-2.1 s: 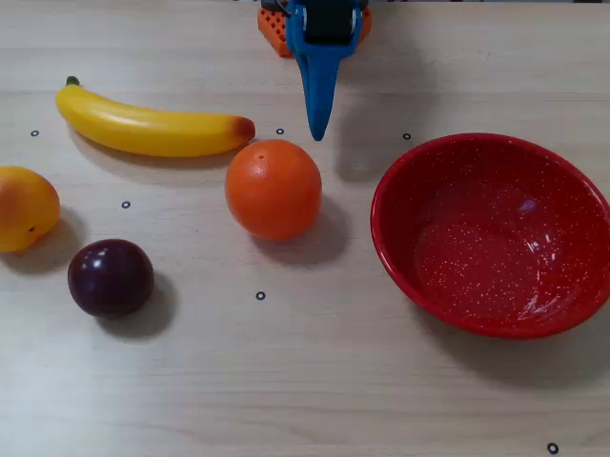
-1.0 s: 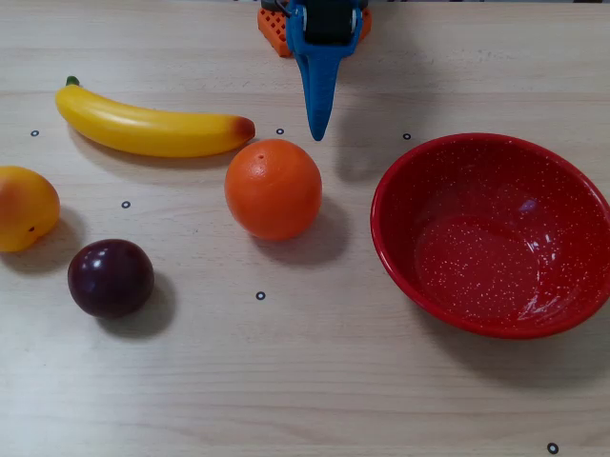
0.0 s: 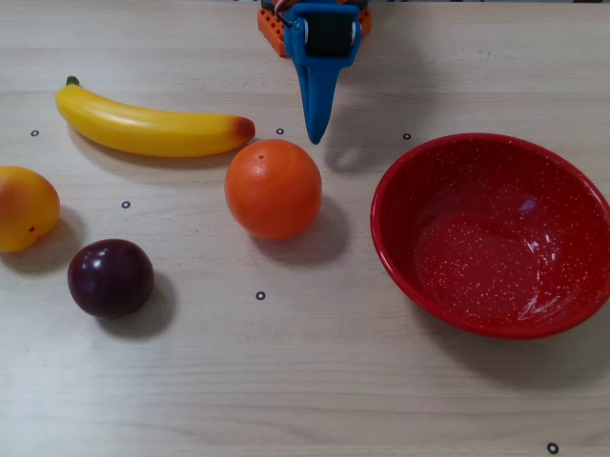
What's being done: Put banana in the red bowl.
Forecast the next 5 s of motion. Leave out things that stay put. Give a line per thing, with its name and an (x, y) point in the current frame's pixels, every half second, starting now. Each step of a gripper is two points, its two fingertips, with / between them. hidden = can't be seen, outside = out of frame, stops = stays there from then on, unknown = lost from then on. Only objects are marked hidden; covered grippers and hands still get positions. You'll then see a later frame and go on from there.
blue robot gripper: (315, 143)/(315, 138) (315, 113)/(314, 110) (315, 56)/(315, 54) outside (145, 23)/(151, 16) (129, 89)/(141, 41) (157, 135)/(155, 81) (160, 148)/(153, 92) (140, 156)/(147, 100) (138, 166)/(152, 109) (142, 173)/(152, 116)

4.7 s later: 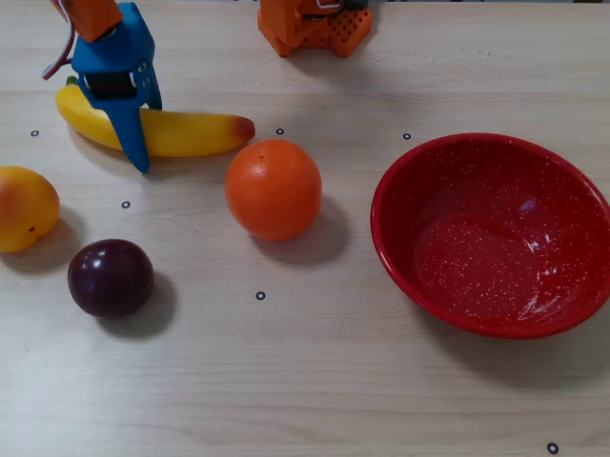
yellow banana: (152, 129) (144, 131) (138, 132) (144, 124) (143, 104) (117, 87) (105, 83) (144, 87) (257, 99) (362, 103) (417, 112)
blue robot gripper: (145, 171)/(157, 113) (140, 174)/(149, 118) (136, 174)/(143, 121) (144, 166)/(148, 114) (145, 147)/(147, 94) (116, 133)/(121, 78) (111, 134)/(112, 74) (180, 138)/(162, 76) (335, 143)/(287, 82) (457, 133)/(389, 82) (508, 140)/(437, 91)

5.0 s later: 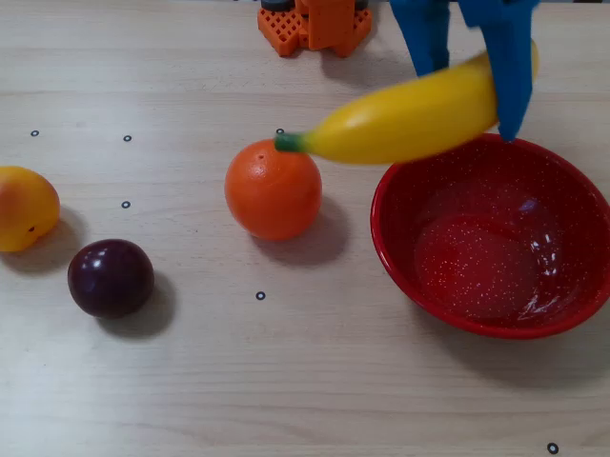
yellow banana: (417, 112) (453, 187) (474, 196) (496, 206) (518, 215) stops
blue robot gripper: (508, 140)/(437, 91) (539, 206)/(470, 169) (551, 217)/(471, 186) (564, 229)/(472, 202) (577, 241)/(473, 219) (521, 216)/(453, 202) (464, 191)/(432, 185) (408, 149)/(400, 148) (352, 82)/(348, 81) (329, 84)/(326, 82) (325, 114)/(324, 110)

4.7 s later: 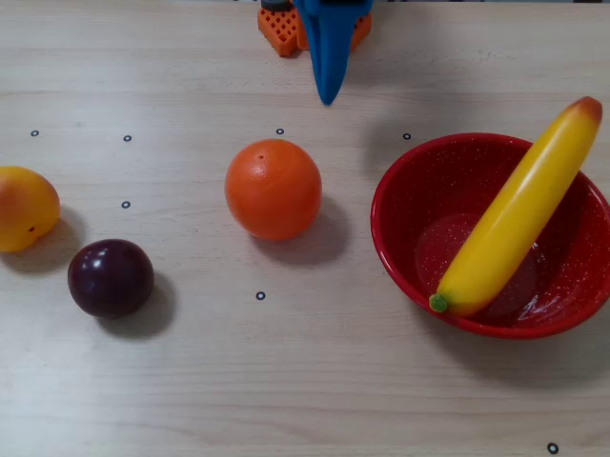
blue robot gripper: (328, 104)/(326, 101) (323, 120)/(322, 116) (318, 137)/(318, 131) stops

